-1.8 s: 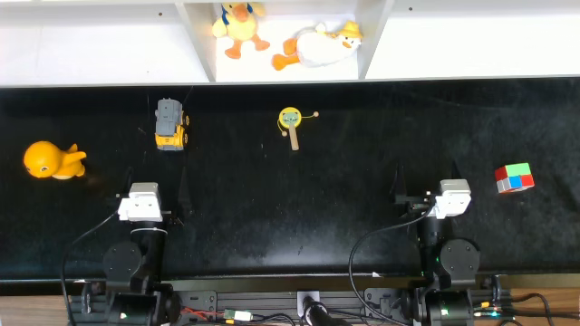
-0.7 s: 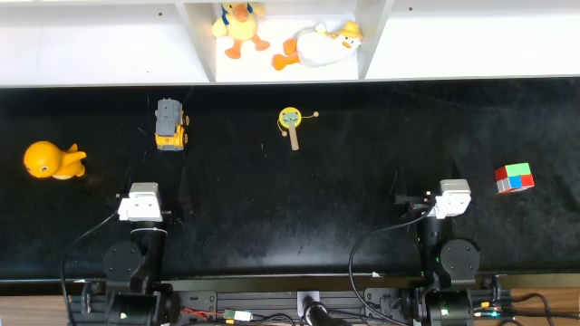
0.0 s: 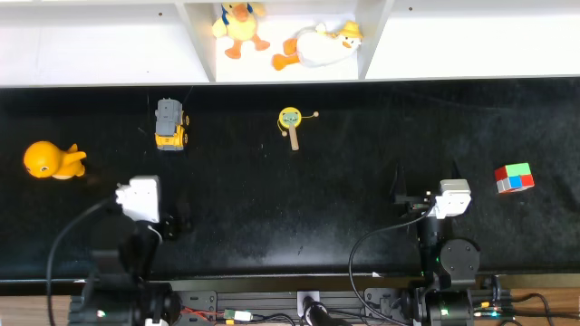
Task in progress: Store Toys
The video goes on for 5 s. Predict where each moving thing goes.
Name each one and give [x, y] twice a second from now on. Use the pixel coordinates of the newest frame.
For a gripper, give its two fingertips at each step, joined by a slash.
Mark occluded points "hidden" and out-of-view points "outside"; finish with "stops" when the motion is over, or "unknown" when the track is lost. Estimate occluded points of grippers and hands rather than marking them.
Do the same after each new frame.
yellow rubber duck: [54, 160] [54, 160] [54, 160] [54, 160] [54, 160] [53, 160] [53, 160] [50, 142] [49, 104] [50, 84] [52, 69]
left gripper: [134, 174]/[187, 174] [97, 165]/[149, 165] [61, 168]/[112, 167] [32, 173]/[78, 171] [22, 170]/[65, 167] [25, 165]/[57, 162] [30, 160]/[47, 157] [27, 141]/[42, 138] [27, 105]/[40, 101] [31, 85]/[43, 81] [35, 69]/[47, 65]

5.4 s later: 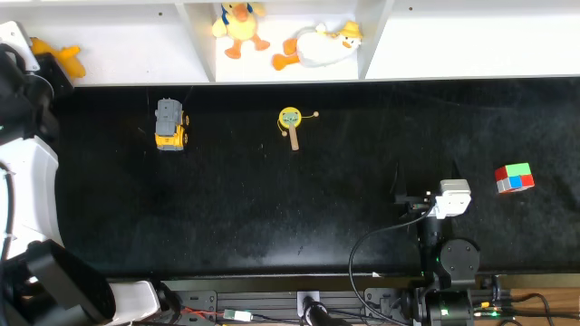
left gripper: [38, 57]/[51, 53] [39, 57]/[52, 53] [39, 55]/[53, 51] [38, 49]/[52, 45] [33, 46]/[56, 38] [25, 50]/[69, 38] [36, 89]/[87, 78] [79, 119]/[130, 112] [136, 129]/[186, 127] [143, 127]/[188, 124] [150, 121]/[188, 119]

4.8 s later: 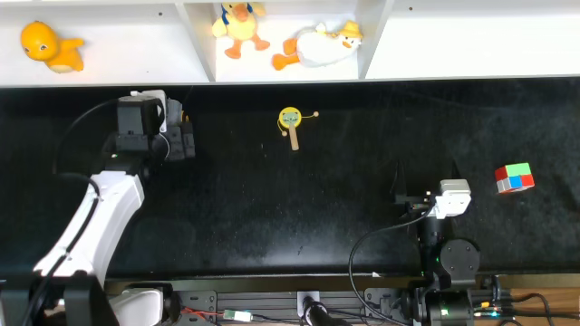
yellow and grey toy truck: [171, 125] [171, 125] [171, 125] [168, 118] [161, 103] [160, 72] [161, 51] stops
left gripper: [149, 121]/[189, 120] [152, 120]/[187, 119] [155, 119]/[184, 117] [154, 113]/[179, 111] [146, 98]/[172, 95] [145, 66]/[171, 63] [135, 58]/[178, 54] [119, 115]/[170, 110] [123, 145]/[176, 141] [131, 168]/[185, 167] [130, 168]/[183, 167]

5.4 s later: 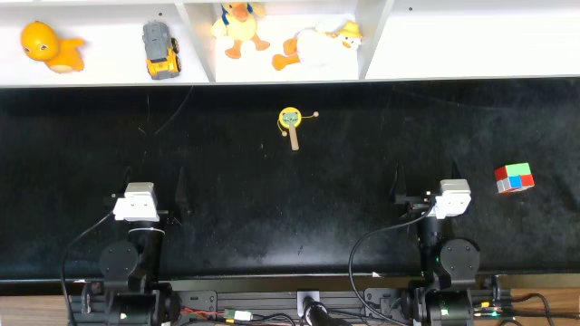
yellow rattle drum: [293, 125] [293, 125] [293, 125] [293, 125] [293, 125] [293, 125] [299, 127] [367, 144] [395, 90] [401, 43] [397, 37]
right gripper: [400, 162]/[454, 161] [362, 153]/[415, 153] [310, 145]/[361, 145] [287, 144]/[333, 143] [274, 142]/[316, 140] [285, 139]/[304, 138] [297, 141]/[305, 140] [364, 157]/[372, 156] [392, 103]/[400, 102] [398, 56]/[406, 56] [394, 51]/[403, 50]

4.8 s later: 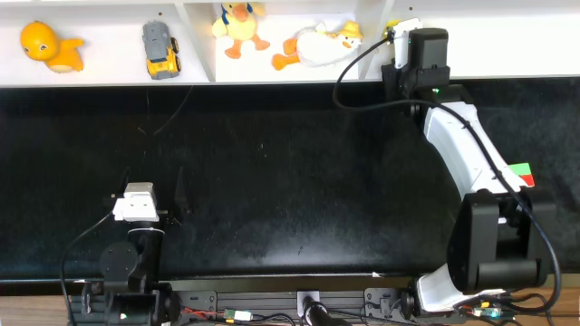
right gripper: [394, 52]/[402, 51] [393, 50]/[403, 49] [380, 56]/[421, 54] [392, 128]/[439, 127] [402, 166]/[451, 166] [436, 172]/[484, 174] [495, 182]/[539, 185] [499, 179]/[542, 179] [496, 178]/[538, 178] [493, 176]/[535, 176] [494, 176]/[532, 176]

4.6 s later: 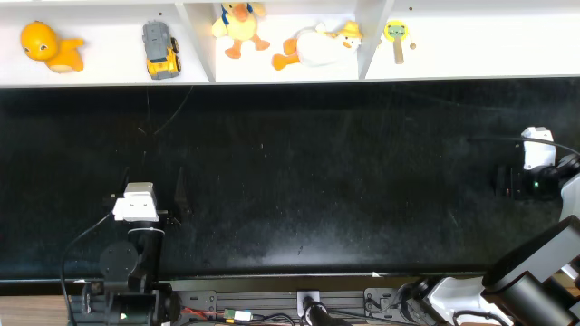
multicoloured puzzle cube: [515, 177] hidden [515, 177] [516, 133] [516, 94] [508, 72] [501, 55] stops
right gripper: [492, 176]/[534, 176] [495, 176]/[532, 176] [499, 176]/[529, 175] [501, 132]/[531, 131] [501, 93]/[530, 91] [493, 71]/[522, 70] [485, 54]/[517, 52] [476, 54]/[521, 53] [468, 70]/[516, 71] [435, 111]/[485, 116] [406, 144]/[457, 153]

